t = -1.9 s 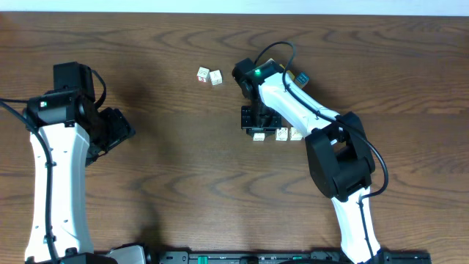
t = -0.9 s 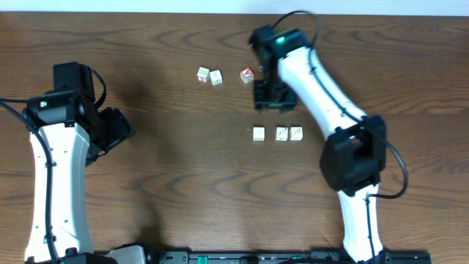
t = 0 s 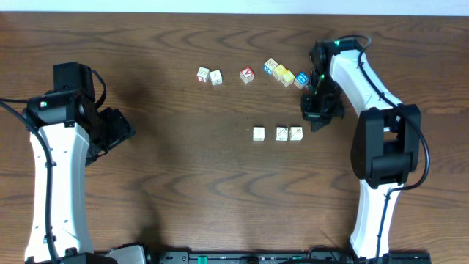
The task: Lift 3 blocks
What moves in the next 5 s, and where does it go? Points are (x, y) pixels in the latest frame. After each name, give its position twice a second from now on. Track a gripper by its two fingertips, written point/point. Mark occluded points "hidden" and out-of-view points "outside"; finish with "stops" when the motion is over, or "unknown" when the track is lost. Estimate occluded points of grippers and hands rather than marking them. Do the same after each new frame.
white wooden block: (281, 133) (281, 133) (281, 133) (281, 133) (281, 133) (276, 134) (273, 134) (270, 134) stops
white wooden block: (296, 133) (296, 133) (296, 133) (296, 133) (295, 133) (287, 134) (284, 134) (281, 135) stops
robot's right gripper: (313, 131)/(313, 131) (313, 137)/(313, 137) (308, 135)/(308, 135) (303, 134)/(303, 134) (302, 134)/(302, 134) (293, 134)/(293, 134) (291, 134)/(291, 134) (286, 136)/(286, 136) (290, 133)/(290, 133) (310, 126)/(310, 126) (298, 120)/(298, 120)

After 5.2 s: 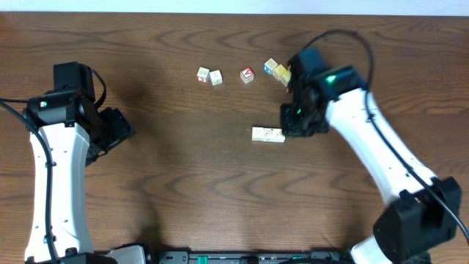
robot's right gripper: (290, 134)/(290, 134) (281, 149)/(281, 149) (281, 150)/(281, 150) (279, 147)/(279, 147) (282, 148)/(282, 148) (281, 145)/(281, 145) (280, 143)/(280, 143) (279, 142)/(279, 142) (279, 142)/(279, 142) (279, 141)/(279, 141) (286, 127)/(286, 127)

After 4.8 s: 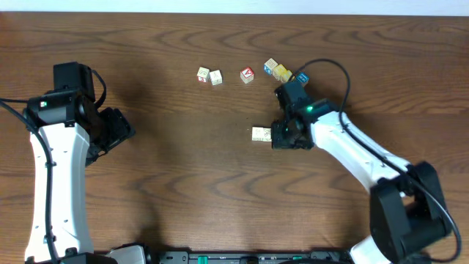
robot's right gripper: (282, 140)/(282, 140) (284, 109)/(284, 109) (267, 120)/(267, 120) (273, 145)/(273, 145) (269, 143)/(269, 143) (270, 149)/(270, 149) (270, 144)/(270, 144) stops

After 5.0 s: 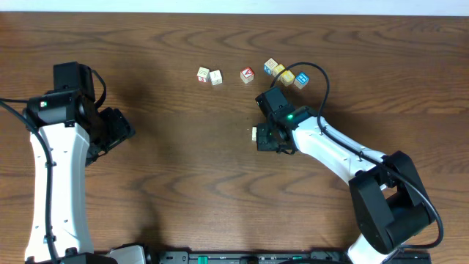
robot's right gripper: (268, 142)/(268, 142) (265, 134)/(265, 134) (259, 141)/(259, 141) (260, 140)/(260, 140) (260, 139)/(260, 139) (260, 139)/(260, 139) (260, 141)/(260, 141) (285, 141)/(285, 141) (288, 145)/(288, 145) (284, 147)/(284, 147) (283, 145)/(283, 145)

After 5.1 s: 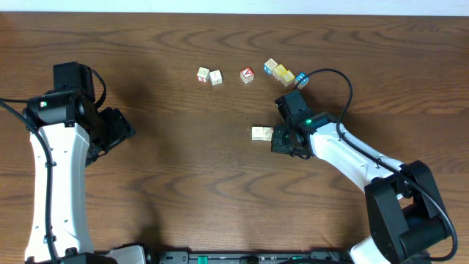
robot's left gripper: (98, 153)/(125, 134) (98, 153)/(125, 134) (98, 153)/(125, 134) (98, 153)/(125, 134) (98, 153)/(125, 134) (98, 153)/(125, 134) (99, 153)/(125, 134) (99, 153)/(125, 134) (99, 148)/(125, 129) (170, 144)/(173, 142) (203, 133)/(204, 132)
robot's right gripper: (282, 144)/(282, 144) (282, 143)/(282, 143) (281, 142)/(281, 142) (281, 141)/(281, 141) (281, 140)/(281, 140) (281, 140)/(281, 140) (285, 141)/(285, 141) (328, 127)/(345, 137) (322, 122)/(351, 141) (332, 128)/(339, 133) (331, 120)/(338, 125)

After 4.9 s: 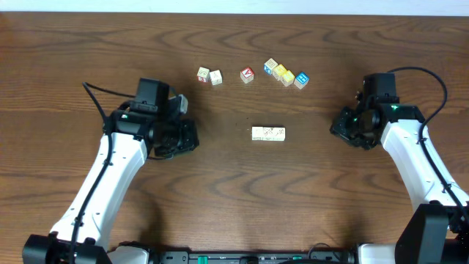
robot's left gripper: (198, 141)/(199, 140) (226, 119)/(227, 119) (234, 135)/(235, 134) (241, 134)/(242, 134) (242, 130)/(243, 129) (244, 131)/(244, 131) stops
robot's right gripper: (333, 127)/(339, 131) (313, 121)/(313, 121) (306, 128)/(306, 128) (294, 129)/(294, 129) (291, 131)/(291, 131) (288, 133)/(288, 133) stops

